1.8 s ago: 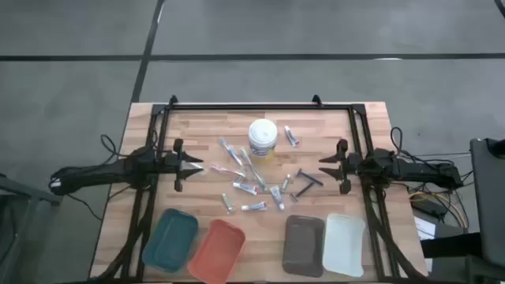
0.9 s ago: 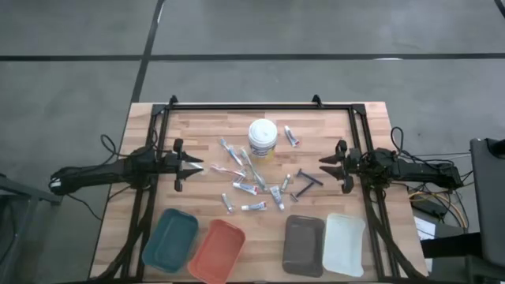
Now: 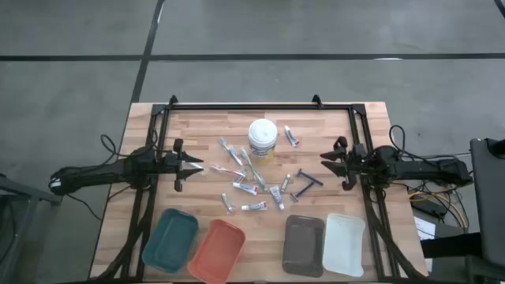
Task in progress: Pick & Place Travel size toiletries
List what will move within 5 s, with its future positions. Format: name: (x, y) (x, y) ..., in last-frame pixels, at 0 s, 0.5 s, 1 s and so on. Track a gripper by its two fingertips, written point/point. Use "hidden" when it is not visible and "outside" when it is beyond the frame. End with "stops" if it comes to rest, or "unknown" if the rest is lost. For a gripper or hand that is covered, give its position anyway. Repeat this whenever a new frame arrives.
robot's right gripper: (321, 161)/(320, 155) (307, 152)/(308, 147) (308, 129)/(312, 125) (303, 127)/(307, 123) (303, 132)/(310, 126) (293, 133)/(300, 127) (290, 139)/(296, 133) (291, 139)/(298, 133) (288, 142)/(294, 136) (283, 142)/(290, 138) (284, 144)/(290, 138)

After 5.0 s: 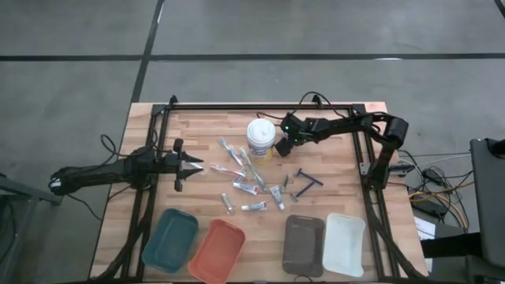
small toothpaste tube: hidden hidden (293, 138) (307, 136) (310, 148) (307, 169) (305, 209) (303, 231) stops
robot's right gripper: (284, 144)/(290, 138) (290, 144)/(293, 141) (296, 143)/(298, 142) (309, 141)/(310, 140) (313, 149)/(314, 148) (309, 173)/(310, 172) (311, 216)/(311, 214) (312, 239)/(312, 237) stops

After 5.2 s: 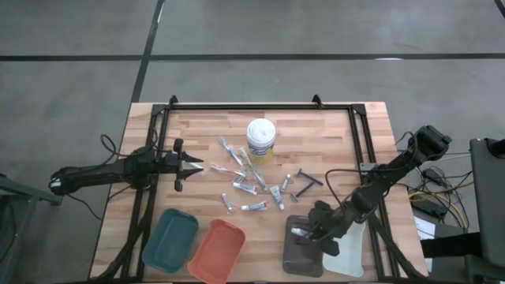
small toothpaste tube: (301, 233) (301, 236) (299, 244) stops
robot's right gripper: (309, 237)/(309, 235) (309, 239)/(309, 237) (310, 242)/(308, 234) (309, 243)/(308, 234) (304, 225)/(300, 215) (315, 202)/(311, 193) (324, 200)/(319, 191) (332, 196)/(328, 187) (329, 196)/(326, 187) (324, 185)/(322, 176) (321, 176)/(320, 167)

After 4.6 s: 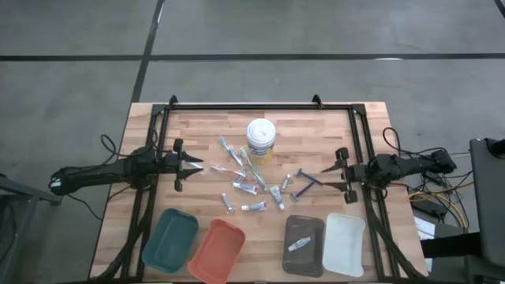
pink toothbrush: (228, 170) (228, 170) (228, 170) (228, 170) (228, 170) (228, 171) (228, 171) (227, 173) (226, 175) (226, 183) (225, 185)
robot's left gripper: (203, 162)/(203, 169) (203, 162)/(203, 169) (203, 159)/(203, 166) (199, 144)/(201, 150) (211, 146)/(213, 153) (228, 152)/(228, 159) (234, 166)/(234, 173) (231, 170)/(231, 177) (231, 173)/(231, 177) (228, 183)/(228, 184) (225, 186)/(225, 186)

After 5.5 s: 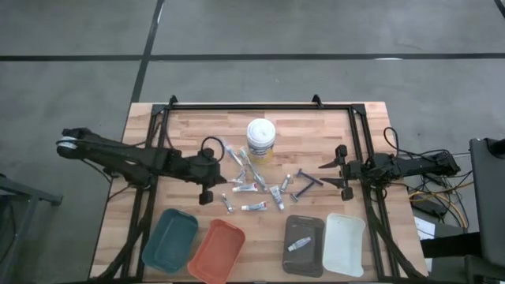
pink toothbrush: (225, 181) (223, 195) (229, 216) (230, 227) (233, 231) (235, 234) (237, 235) (236, 237) (234, 240) stops
robot's left gripper: (226, 179)/(226, 179) (224, 192)/(224, 192) (230, 214)/(230, 214) (232, 226)/(232, 226) (233, 230)/(233, 230) (237, 234)/(237, 234) (237, 234)/(237, 234) (237, 232)/(236, 236) (231, 228)/(230, 233) (222, 211)/(221, 216) (216, 189)/(216, 193)

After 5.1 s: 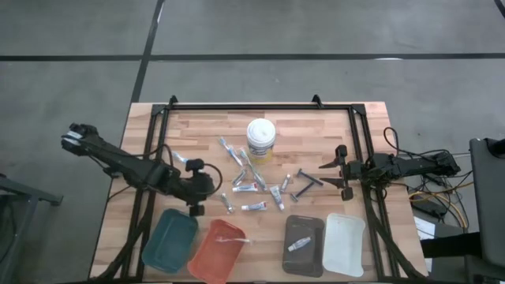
robot's left gripper: (214, 186)/(214, 190) (204, 179)/(204, 183) (200, 171)/(200, 174) (199, 166)/(200, 170) (201, 169)/(201, 172) (204, 170)/(204, 172) (208, 173)/(208, 173) (225, 174)/(225, 174) (223, 171)/(223, 174) (216, 168)/(217, 176) (212, 169)/(213, 177)

